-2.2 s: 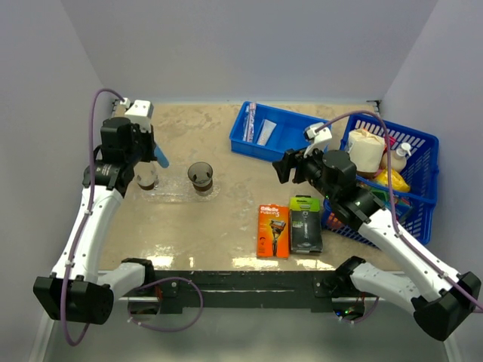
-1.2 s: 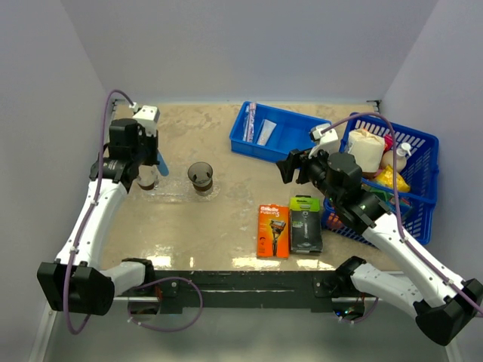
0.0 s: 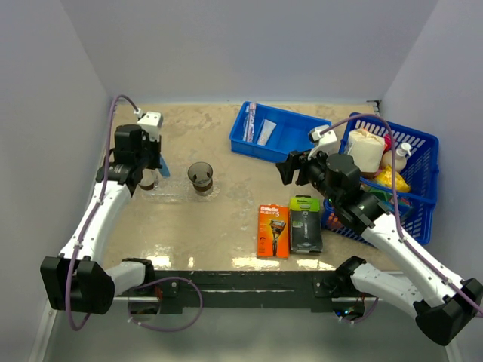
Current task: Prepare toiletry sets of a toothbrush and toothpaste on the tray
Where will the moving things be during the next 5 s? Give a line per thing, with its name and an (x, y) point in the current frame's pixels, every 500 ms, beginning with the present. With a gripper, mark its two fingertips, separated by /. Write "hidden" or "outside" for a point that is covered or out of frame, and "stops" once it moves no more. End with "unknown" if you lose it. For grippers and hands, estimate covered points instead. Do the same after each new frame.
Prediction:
robot's left gripper: (159, 154)/(159, 154) (160, 155)/(160, 155) (161, 159)/(161, 159) (160, 160)/(160, 160) (161, 162)/(161, 162) (161, 162)/(161, 162) (154, 161)/(162, 163) (144, 155)/(164, 158) (141, 140)/(165, 144) (142, 146)/(166, 151) (141, 147)/(165, 151)
robot's right gripper: (277, 163)/(298, 157) (277, 163)/(298, 157) (277, 164)/(298, 157) (278, 166)/(298, 159) (278, 166)/(298, 160) (278, 166)/(299, 160) (277, 167)/(299, 160) (277, 167)/(298, 160) (263, 140)/(284, 134) (249, 121)/(264, 118) (263, 134)/(275, 134)

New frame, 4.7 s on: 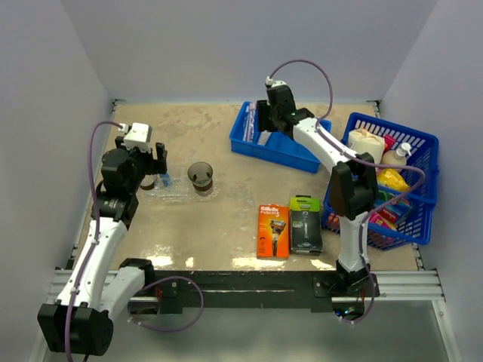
white toothpaste tube with orange cap: (266, 134) (266, 134) hidden hidden hidden (271, 120) (273, 114) (238, 137) (237, 154) (238, 159) (237, 162)
robot's left gripper: (142, 147)/(166, 151) (141, 147)/(165, 151) (141, 147)/(164, 151) (141, 148)/(165, 152) (141, 148)/(165, 152) (141, 148)/(165, 152) (145, 148)/(168, 152) (186, 128)/(203, 134) (215, 134)/(227, 139) (229, 137)/(232, 139) (233, 141)/(233, 141)
robot's right gripper: (259, 126)/(273, 125) (262, 139)/(274, 139) (260, 138)/(273, 139) (265, 139)/(275, 140) (270, 139)/(270, 139) (272, 120)/(272, 120) (273, 118)/(273, 117) (242, 140)/(242, 140) (240, 162)/(241, 162) (242, 165)/(243, 165) (236, 169)/(252, 158)

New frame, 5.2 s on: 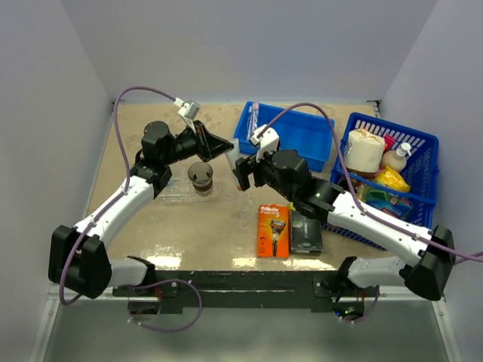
white toothpaste tube with orange cap: (236, 164) (226, 172) (226, 182) (225, 183) (225, 184) (224, 183) (223, 183) (223, 182) (219, 178) (194, 162) (161, 158)
robot's left gripper: (233, 144)/(233, 144) (224, 153)/(224, 154) (224, 165)/(224, 165) (223, 165)/(223, 165) (223, 165)/(223, 165) (221, 163)/(221, 163) (221, 163)/(221, 163) (221, 163)/(221, 163) (218, 160)/(218, 160) (193, 142)/(193, 143) (155, 139)/(155, 139)
robot's right gripper: (235, 169)/(257, 155) (243, 166)/(259, 149) (225, 194)/(233, 176) (219, 197)/(224, 185) (220, 193)/(221, 190) (218, 197)/(223, 187) (220, 198)/(223, 190) (220, 197)/(223, 191) (222, 197)/(228, 184) (251, 170)/(268, 156) (261, 170)/(280, 158)

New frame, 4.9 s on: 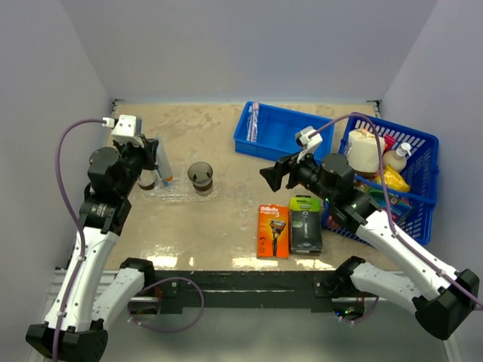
white toothpaste tube with orange cap: (161, 158) (164, 154) (168, 155) (171, 157) (172, 158) (171, 159) (172, 160) (173, 163) (173, 164) (174, 167) (173, 173)
robot's left gripper: (157, 139)/(157, 139) (158, 136)/(158, 136) (165, 136)/(165, 136) (167, 139)/(167, 139) (168, 140)/(168, 140) (166, 139)/(166, 139) (167, 141)/(167, 141) (168, 144)/(168, 144) (169, 145)/(169, 145) (170, 148)/(170, 148) (167, 147)/(173, 148)
robot's right gripper: (261, 170)/(280, 158) (262, 170)/(282, 158) (262, 170)/(281, 158) (263, 171)/(283, 159) (264, 172)/(283, 160) (264, 172)/(283, 160) (265, 173)/(284, 161) (266, 174)/(285, 162) (267, 176)/(286, 163) stops

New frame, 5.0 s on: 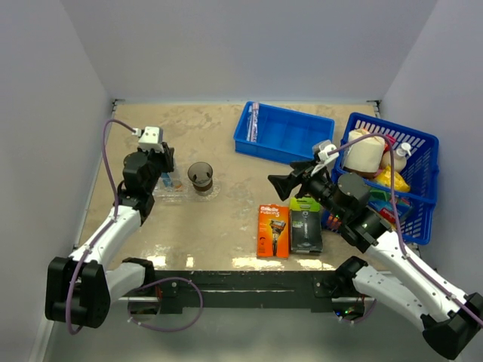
robot's left gripper: (167, 147)/(173, 148) (164, 146)/(178, 148) (155, 143)/(181, 146) (149, 135)/(177, 137) (146, 141)/(174, 144) (147, 141)/(175, 144) stops
robot's right gripper: (269, 176)/(289, 163) (269, 176)/(289, 163) (269, 177)/(290, 165) (264, 157)/(287, 148) (256, 125)/(274, 121) (246, 122)/(260, 118) (249, 126)/(260, 123) (249, 123)/(257, 122) (251, 122)/(259, 121) (251, 128)/(258, 127) (253, 127)/(256, 127)

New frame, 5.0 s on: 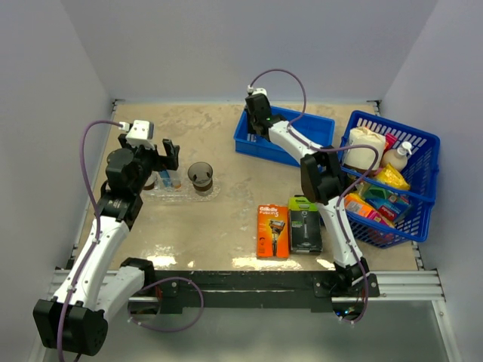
wrapped pink toothbrush: (255, 122) (255, 119) (256, 107) (256, 101) (245, 126) (238, 163) (239, 175) (239, 177) (238, 176) (219, 169) (192, 161)
robot's left gripper: (150, 142)/(178, 146) (151, 142)/(178, 146) (151, 142)/(178, 146) (152, 142)/(178, 145) (171, 130)/(194, 139) (207, 143)/(218, 153) (215, 153)/(225, 160) (220, 156)/(225, 160) (223, 159)/(225, 160) (205, 152)/(208, 153) (171, 157)/(174, 158)
robot's right gripper: (253, 127)/(256, 127) (255, 127)/(256, 127) (257, 111)/(258, 111) (255, 101)/(255, 101) (241, 127)/(241, 127) (239, 171)/(239, 171) (239, 180)/(239, 179) (239, 181)/(240, 181) (241, 181)/(242, 179) (246, 182)/(263, 161) (269, 158)/(293, 145)

